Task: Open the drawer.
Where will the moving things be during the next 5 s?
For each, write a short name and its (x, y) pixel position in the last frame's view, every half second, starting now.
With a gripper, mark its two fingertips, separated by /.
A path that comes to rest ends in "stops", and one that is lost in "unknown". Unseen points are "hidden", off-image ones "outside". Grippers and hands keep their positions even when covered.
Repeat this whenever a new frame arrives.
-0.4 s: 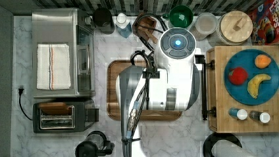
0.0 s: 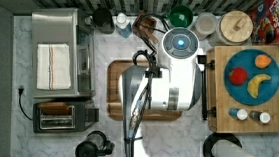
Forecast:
gripper: (176, 79)/(160, 63) (177, 78)/(159, 65) (189, 85)/(169, 77) (207, 91)/(187, 86) (221, 89)/(200, 85) (223, 86)/(202, 83) (224, 79)/(203, 77) (222, 79)/(203, 78) (221, 82)/(201, 80) (212, 89)/(193, 87) (212, 91)/(194, 88)

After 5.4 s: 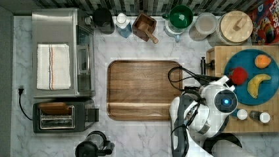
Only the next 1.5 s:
wooden drawer with black handle: (240, 89) (240, 89) (235, 89) (222, 89)
gripper: (211, 91)/(193, 88) (210, 89)/(192, 85) (206, 90)/(190, 82) (189, 84)/(173, 78)

